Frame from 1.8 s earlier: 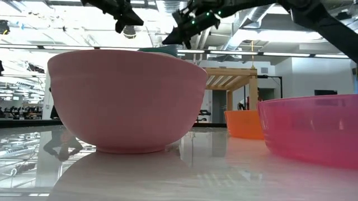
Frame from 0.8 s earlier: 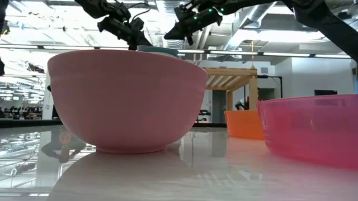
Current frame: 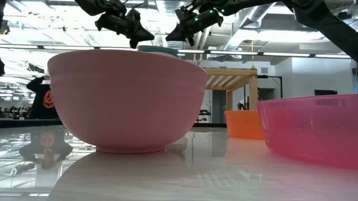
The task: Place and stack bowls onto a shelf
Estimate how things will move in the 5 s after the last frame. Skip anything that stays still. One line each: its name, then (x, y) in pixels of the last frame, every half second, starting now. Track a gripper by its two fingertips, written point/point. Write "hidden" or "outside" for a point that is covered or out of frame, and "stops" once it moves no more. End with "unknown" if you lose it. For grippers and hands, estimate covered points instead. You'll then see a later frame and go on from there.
opaque light pink bowl: (128, 101) (128, 101) (128, 101) (128, 101) (128, 101) (128, 101) (128, 101) (128, 101) (129, 91) (129, 95) (132, 91)
robot's left gripper: (154, 36)/(154, 35) (150, 48)/(150, 47) (150, 29)/(151, 28) (146, 11)/(146, 10) (145, 8)/(145, 7) outside (74, 17)/outside outside outside outside outside
robot's right gripper: (166, 38)/(166, 39) (166, 38)/(166, 38) (170, 30)/(171, 31) (170, 49)/(170, 50) (179, 32)/(179, 33) (215, 10)/(214, 13) outside/(203, 3) (153, 16)/(154, 26) (127, 78)/(135, 90) (123, 51)/(137, 73) (123, 78)/(133, 89)

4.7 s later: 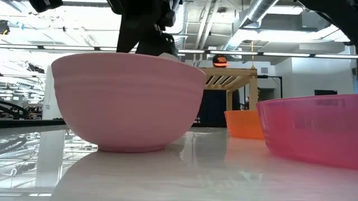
opaque light pink bowl: (129, 102) (135, 84) (140, 65) (154, 40) (170, 14) (170, 20) (167, 34) (161, 47) (158, 52) (158, 51) (159, 49)
robot's left gripper: outside outside outside (69, 3)/outside (82, 6)/outside (93, 15)/(97, 7) (109, 21)/(113, 15) (121, 24)/(125, 17) (129, 10)/(133, 3) (127, 12)/(132, 6) (138, 14)/(142, 9)
robot's right gripper: (123, 53)/(135, 69) (129, 98)/(136, 106) (154, 109)/(154, 109) (162, 4)/(162, 4) (178, 16)/(178, 16) (174, 37)/(175, 38) (172, 48)/(172, 49) (168, 43)/(173, 50) (172, 22)/(175, 27) (171, 42)/(172, 44) (170, 32)/(171, 33)

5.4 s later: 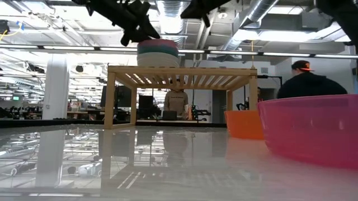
translucent orange bowl: (254, 124) (254, 124) (254, 124) (254, 124) (254, 124) (254, 124) (255, 124) (255, 122) (236, 21) (230, 45) (228, 55)
robot's left gripper: (156, 40)/(160, 36) (146, 9)/(149, 1) outside (165, 1)/outside outside outside outside outside outside outside outside
robot's right gripper: (180, 16)/(181, 17) (214, 12)/(215, 14) (235, 16)/(236, 19) (268, 5)/(269, 8) (261, 30)/(263, 33) (259, 91)/(260, 91) (264, 128)/(262, 123) (258, 117)/(258, 117) (237, 8)/(236, 8) (236, 41)/(236, 41) (233, 56)/(233, 56)

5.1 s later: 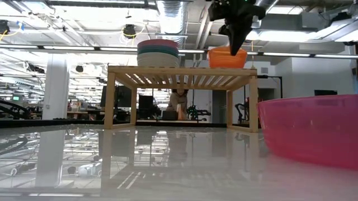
translucent lime green bowl: hidden hidden hidden hidden hidden hidden hidden (278, 49) (233, 0) (232, 34) (231, 44)
robot's right gripper: (234, 55)/(234, 55) (238, 55)/(236, 56) (231, 44)/(229, 47) (248, 21)/(252, 28) (296, 67)/(299, 73) (323, 109)/(327, 112) (334, 124)/(334, 124) (275, 31)/(275, 31) outside (242, 30)/(242, 30) (240, 41)/(240, 41)

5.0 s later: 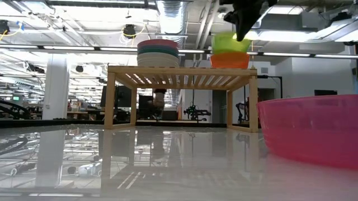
translucent lime green bowl: (231, 44) (229, 52) (229, 59) stops
translucent blue bowl: hidden hidden hidden hidden hidden hidden hidden (357, 84) (260, 8) (230, 21) (231, 40)
robot's right gripper: (240, 41)/(240, 41) (240, 46)/(239, 47) (236, 33)/(234, 35) outside outside outside outside outside outside (231, 20)/(231, 20) (237, 42)/(237, 42)

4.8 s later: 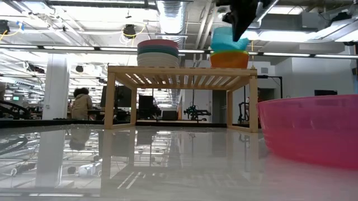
translucent blue bowl: (230, 40) (232, 41) (233, 45) (230, 52) (229, 55) stops
translucent magenta bowl: (333, 131) (333, 131) (333, 131) (333, 131) (333, 131) (333, 131) (333, 131) (333, 131) (330, 121) (300, 81) (224, 4)
robot's right gripper: (237, 41)/(237, 42) (241, 43)/(241, 43) (242, 47)/(242, 47) (241, 47)/(239, 48) (233, 41)/(231, 42) outside outside/(317, 0) (333, 82)/(337, 97) (335, 127)/(339, 134) (308, 80)/(308, 81) (228, 3)/(228, 3)

